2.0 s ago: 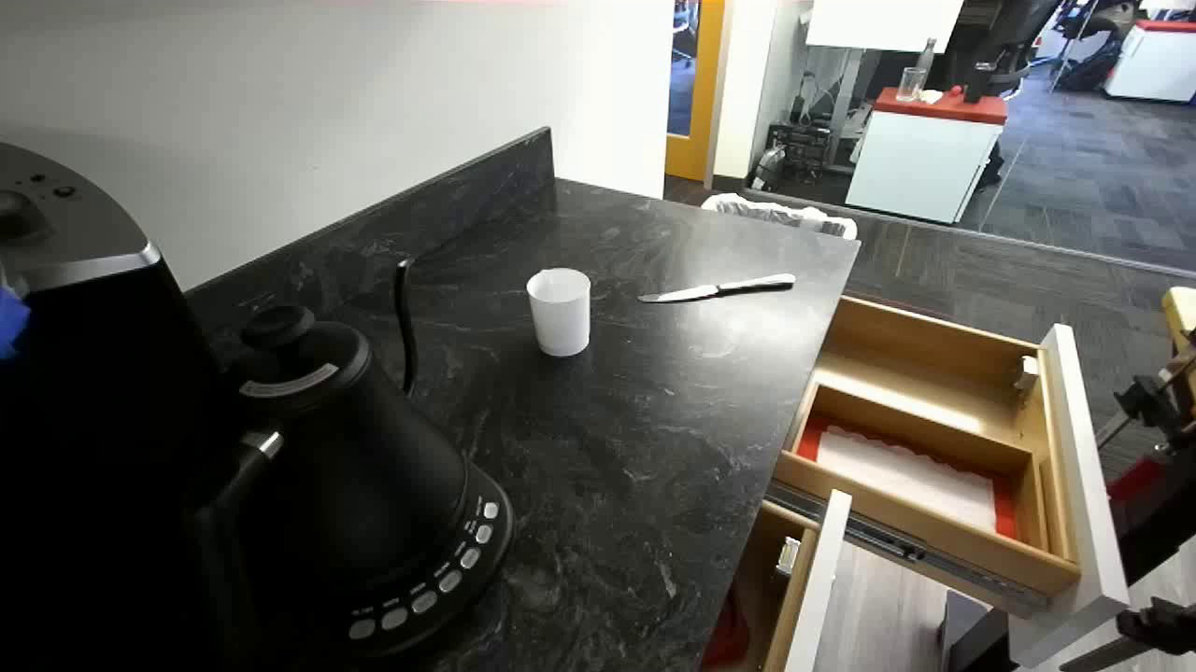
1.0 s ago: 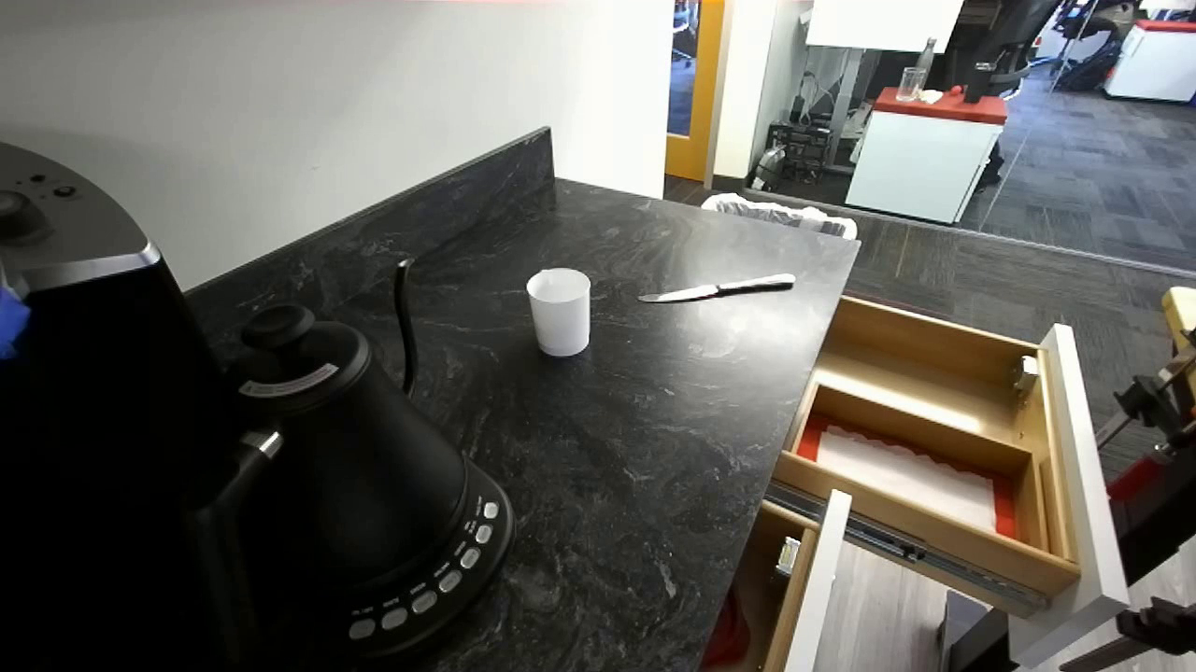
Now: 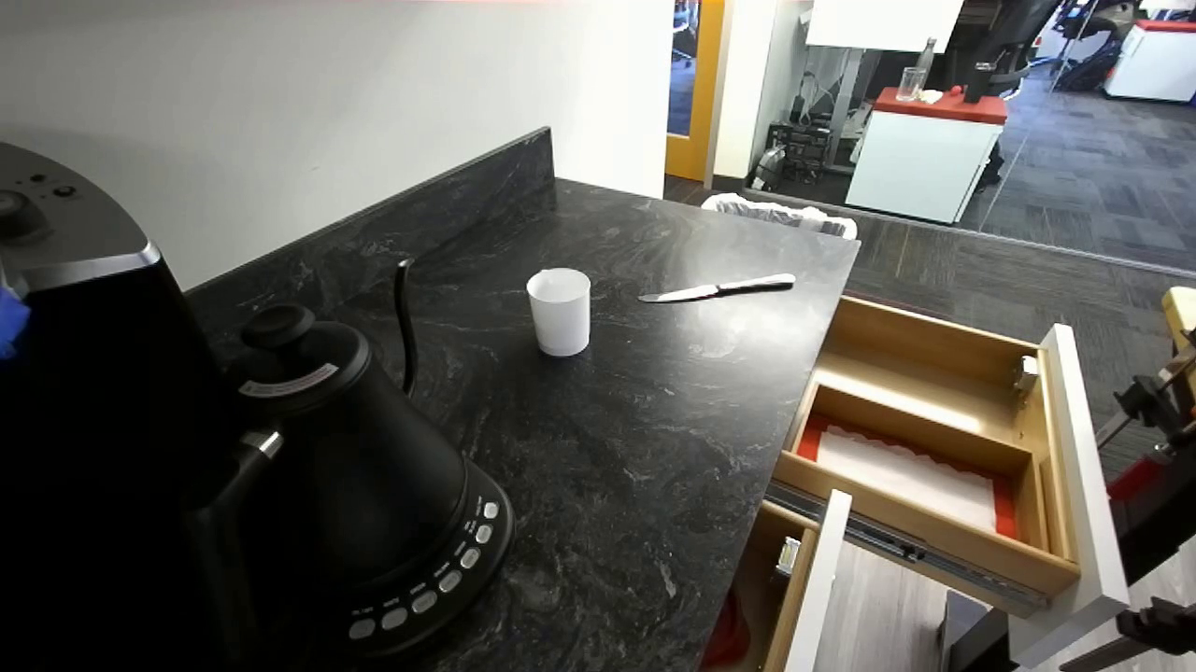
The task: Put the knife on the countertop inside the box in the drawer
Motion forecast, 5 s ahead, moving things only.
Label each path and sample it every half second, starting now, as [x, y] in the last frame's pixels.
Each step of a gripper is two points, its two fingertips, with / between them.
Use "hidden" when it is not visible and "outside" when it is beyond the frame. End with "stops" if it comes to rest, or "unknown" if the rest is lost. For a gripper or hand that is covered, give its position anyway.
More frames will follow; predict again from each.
gripper: outside outside outside outside/[941, 3] [877, 59]/[880, 84] [872, 80]/[873, 107] [857, 101]/[858, 126] [826, 136]/[843, 157] [828, 158]/[858, 178] [823, 162]/[852, 183] [818, 168]/[845, 188]

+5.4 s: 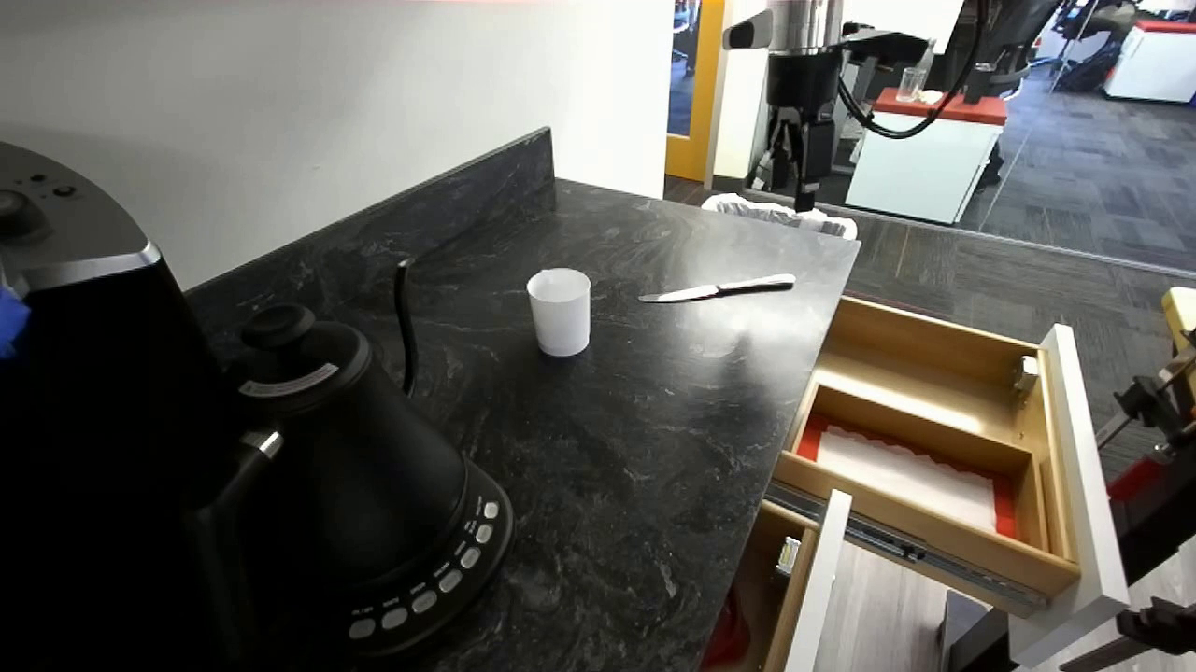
silver table knife: [720, 289] [720, 289] [720, 289] [720, 289] [720, 289] [720, 289] [719, 289] [716, 286] [717, 282] [729, 261] [810, 283]
gripper: [778, 188]/[802, 211] [739, 221]/[761, 245] [726, 247]/[749, 271] [721, 259]/[745, 284] [719, 264]/[745, 289] [721, 271]/[748, 297] [724, 277]/[743, 295] [728, 282]/[733, 287] [730, 282]/[733, 286] [738, 257]/[741, 261] [780, 263]/[784, 266]

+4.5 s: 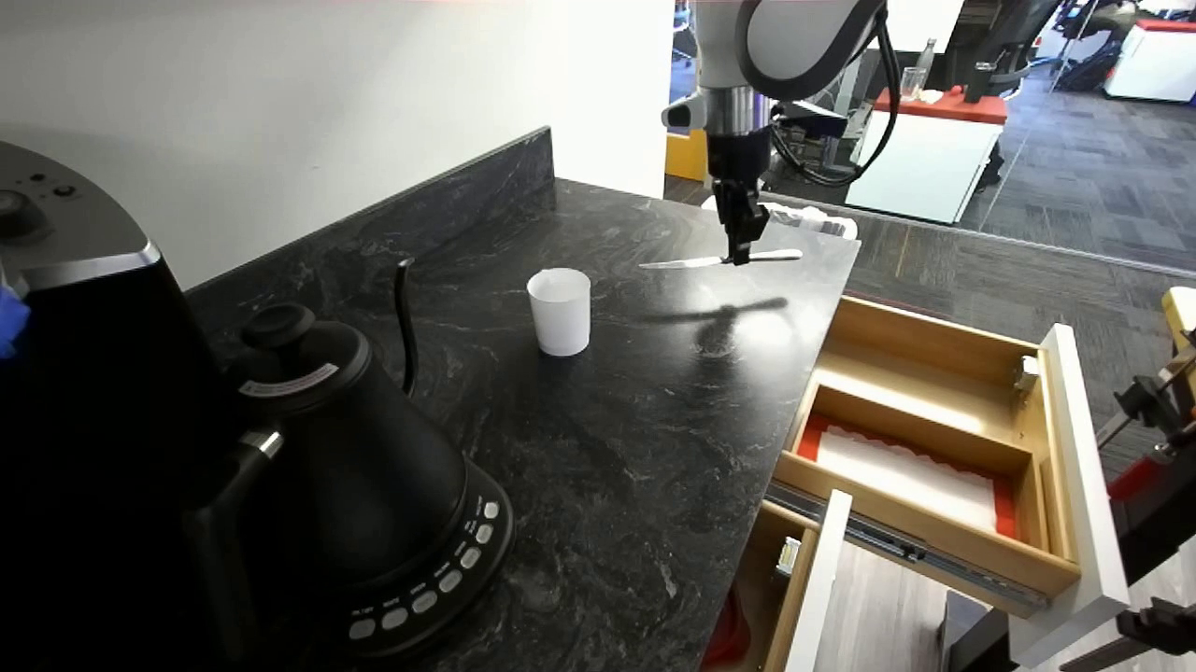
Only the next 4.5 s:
silver table knife: [723, 259] [804, 281] [885, 303] [950, 336] [970, 359] [966, 368] [937, 405] [902, 449] [895, 457] [895, 457]
gripper: [737, 259]/[740, 263] [775, 261]/[779, 265] [881, 293]/[887, 297] [966, 333]/[974, 337] [986, 360]/[994, 364] [977, 368]/[984, 373] [980, 375]/[986, 381] [996, 381]/[1023, 406] [1009, 379]/[1053, 418] [1008, 379]/[1052, 418]

